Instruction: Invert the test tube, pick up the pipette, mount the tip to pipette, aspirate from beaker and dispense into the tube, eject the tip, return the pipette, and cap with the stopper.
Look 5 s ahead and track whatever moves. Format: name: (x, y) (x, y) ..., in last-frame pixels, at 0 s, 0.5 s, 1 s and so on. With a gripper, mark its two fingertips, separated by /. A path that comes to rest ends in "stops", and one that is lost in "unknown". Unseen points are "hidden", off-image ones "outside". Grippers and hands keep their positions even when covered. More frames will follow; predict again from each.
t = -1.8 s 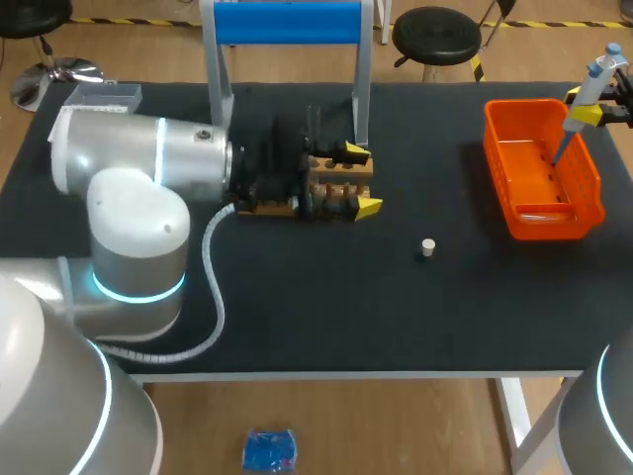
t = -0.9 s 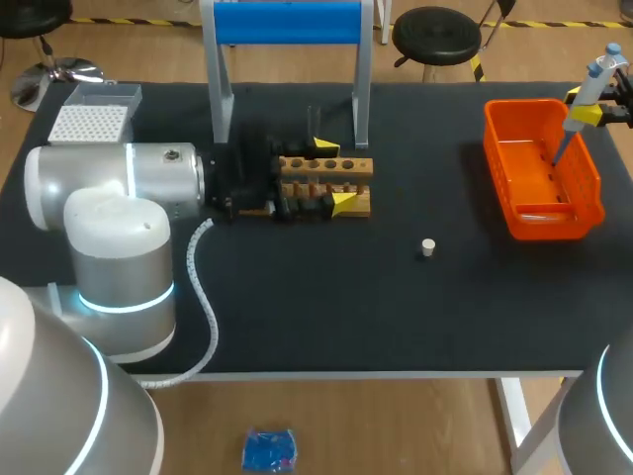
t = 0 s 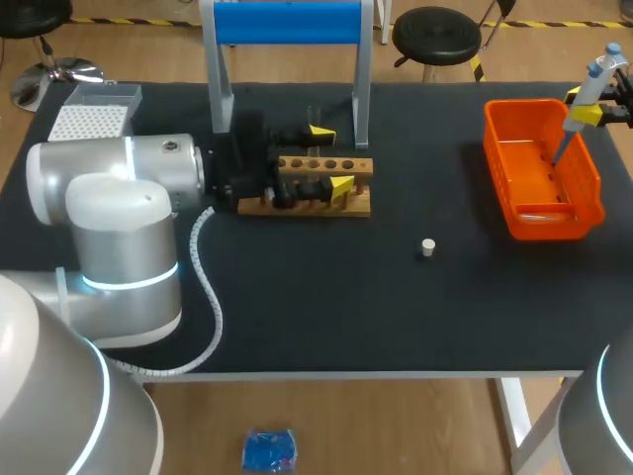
white and blue pipette: (587, 98) (587, 98) (577, 101) (518, 116) (460, 131) (424, 140) (403, 145) (380, 146) (363, 143) (355, 143) (348, 143)
robot's left gripper: (336, 138)/(353, 177) (337, 137)/(354, 177) (337, 137)/(354, 176) (337, 137)/(354, 176) (337, 137)/(354, 176) (339, 131)/(357, 170) (344, 120)/(363, 161) stops
robot's right gripper: (567, 111)/(562, 100) (567, 111)/(562, 100) (555, 114)/(550, 103) (498, 124)/(492, 113) (439, 146)/(435, 135) (396, 158)/(391, 146) (383, 163)/(379, 152) (360, 163)/(355, 152) (340, 160)/(335, 148) (327, 162)/(322, 150) (323, 160)/(319, 147)

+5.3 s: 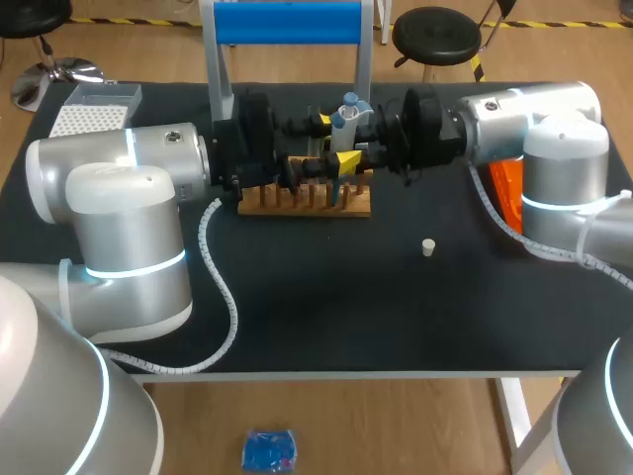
white and blue pipette: (344, 143) (347, 147) (348, 149) (348, 149) (348, 149) (348, 149) (348, 149) (309, 123) (260, 90) (212, 63) (202, 42)
robot's left gripper: (348, 127)/(360, 152) (351, 130)/(356, 142) (352, 133)/(358, 144) (352, 133)/(358, 145) (352, 133)/(358, 145) (352, 133)/(358, 145) (352, 133)/(358, 145) (352, 132)/(357, 144) (283, 72)/(288, 84) (202, 46)/(207, 55) (202, 16)/(209, 24)
robot's right gripper: (323, 161)/(319, 148) (325, 163)/(321, 151) (340, 168)/(328, 128) (404, 116)/(401, 78) (383, 70)/(390, 39) (363, 57)/(372, 26) stops

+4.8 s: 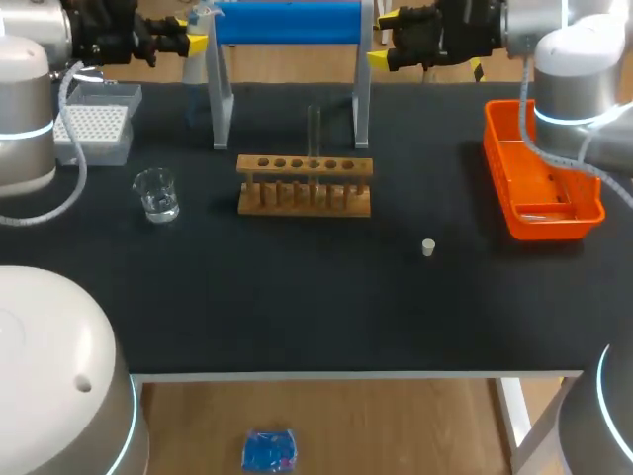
white and blue pipette: (198, 49) (208, 30) (225, 32) (233, 36) (241, 40) stops
robot's left gripper: (201, 30)/(206, 38) (212, 7)/(220, 15) (225, 8)/(235, 15) (235, 11)/(246, 16) (238, 17)/(250, 21) (237, 18)/(249, 21) (237, 21)/(249, 23) (234, 19)/(246, 21) stops

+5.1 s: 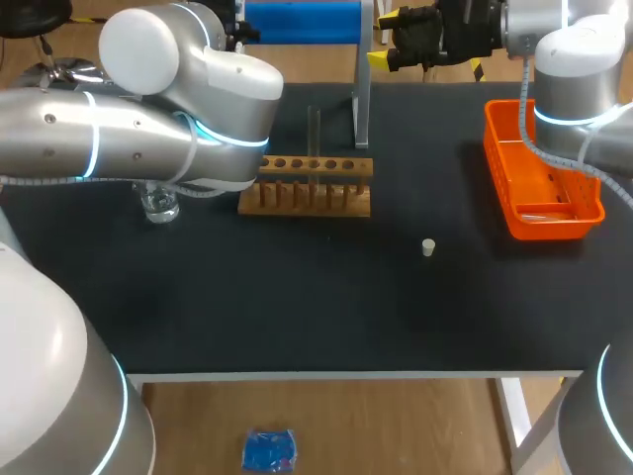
robot's left gripper: (231, 25)/(244, 25) (229, 28)/(249, 29) (222, 18)/(265, 23) (229, 6)/(273, 13) outside outside/(293, 12) (258, 41)/(263, 76) (244, 75)/(257, 112) (244, 93)/(276, 123) (256, 97)/(291, 124) (262, 109)/(298, 135)

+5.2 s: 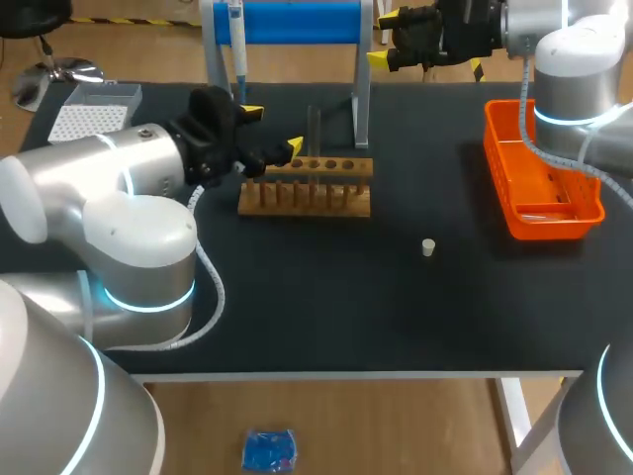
robot's right gripper: (365, 57)/(374, 26) (365, 57)/(374, 26) (381, 74)/(389, 40) (464, 139)/(469, 102) (508, 229)/(506, 191) (471, 255)/(476, 216) (446, 264)/(457, 227) (431, 268)/(441, 231) (423, 260)/(431, 234) (416, 254)/(422, 236) (417, 248)/(422, 235)

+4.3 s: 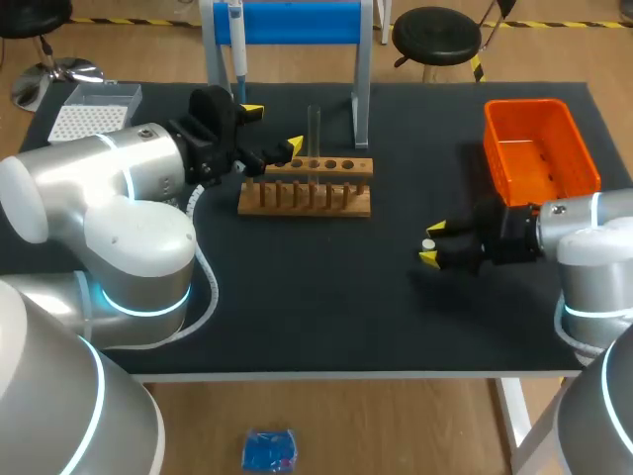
small white stopper: (428, 247) (428, 246) (428, 246) (428, 245) (427, 229) (418, 186) (393, 135) (359, 101) (333, 90) (315, 87) (311, 94)
robot's right gripper: (418, 256)/(425, 236) (416, 250)/(421, 234) (418, 246)/(420, 239) (418, 248)/(420, 242) (416, 233)/(418, 226) (410, 183)/(412, 175) (380, 132)/(382, 123) (343, 99)/(345, 91) (313, 86)/(315, 78) (302, 86)/(304, 78) (299, 94)/(301, 87)

